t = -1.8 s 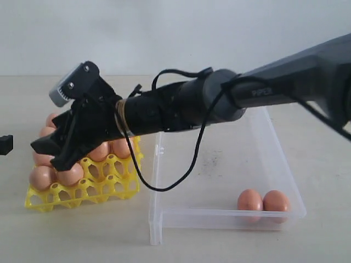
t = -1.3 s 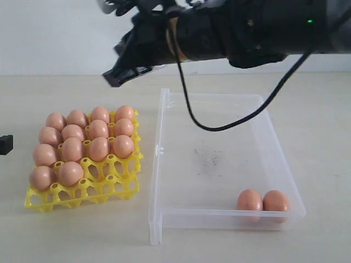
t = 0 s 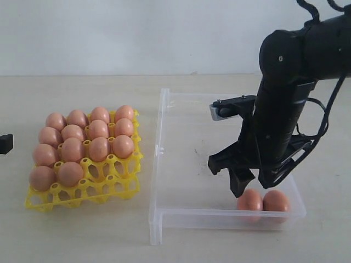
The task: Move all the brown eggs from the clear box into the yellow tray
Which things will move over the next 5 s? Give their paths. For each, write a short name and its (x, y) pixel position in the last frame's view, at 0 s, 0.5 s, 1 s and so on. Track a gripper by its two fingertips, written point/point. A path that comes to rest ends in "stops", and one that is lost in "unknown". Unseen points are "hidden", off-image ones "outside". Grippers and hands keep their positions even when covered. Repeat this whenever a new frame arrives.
brown egg: (250, 204) (250, 204) (253, 207) (245, 177) (207, 135) (153, 147) (100, 159) (91, 159) (94, 158) (96, 158) (97, 162)
robot's right gripper: (232, 193)/(257, 185) (228, 196)/(252, 189) (231, 212)/(254, 205) (226, 190)/(244, 183) (177, 103)/(196, 96) (90, 113)/(110, 99) (69, 171)/(82, 150) (70, 166)/(84, 147) (73, 160)/(87, 142) (77, 162)/(90, 143) (77, 164)/(90, 145)

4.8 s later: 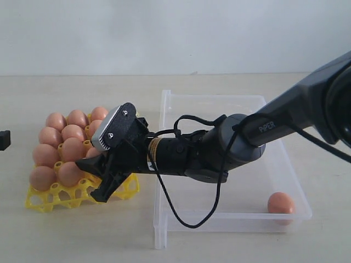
brown egg: (96, 159) (97, 165) stops
brown egg: (281, 207) (281, 207) (281, 207) (281, 207) (281, 207) (281, 207) (282, 208) (272, 192) (255, 166) (238, 140) (183, 123)
robot's right gripper: (77, 164)/(90, 145) (77, 165)/(91, 145) (75, 156)/(94, 134) (120, 86)/(120, 85) (276, 131)/(276, 131) (258, 181)/(273, 176) (252, 204)/(282, 197) (259, 211)/(287, 202) (260, 216)/(281, 207) (231, 172)/(249, 163) (134, 95)/(154, 85)

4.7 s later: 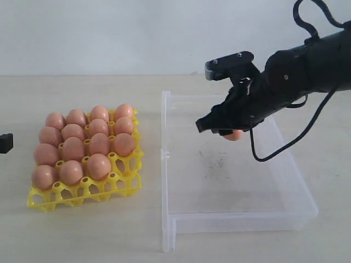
brown egg: (231, 130) (150, 118) (114, 135) (114, 153) (118, 156) (120, 155) (120, 156) (125, 162) stops
robot's right gripper: (210, 130)/(228, 123) (112, 99)/(132, 87) (96, 140)/(110, 123) (96, 159)/(109, 140) (100, 162)/(113, 144) (103, 159)/(116, 142) (102, 161)/(115, 143) (102, 158)/(117, 138) (118, 77)/(118, 77) (171, 75)/(171, 75) (242, 85)/(242, 85)

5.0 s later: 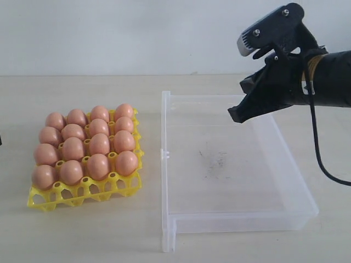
robot's right gripper: (242, 85)/(242, 85) (255, 97)/(255, 97) (256, 97)/(256, 97) (256, 97)/(256, 97) (256, 97)/(256, 97) (256, 97)/(256, 97) (256, 97)/(256, 97) (256, 97)/(256, 97) (256, 97)/(256, 97) outside outside

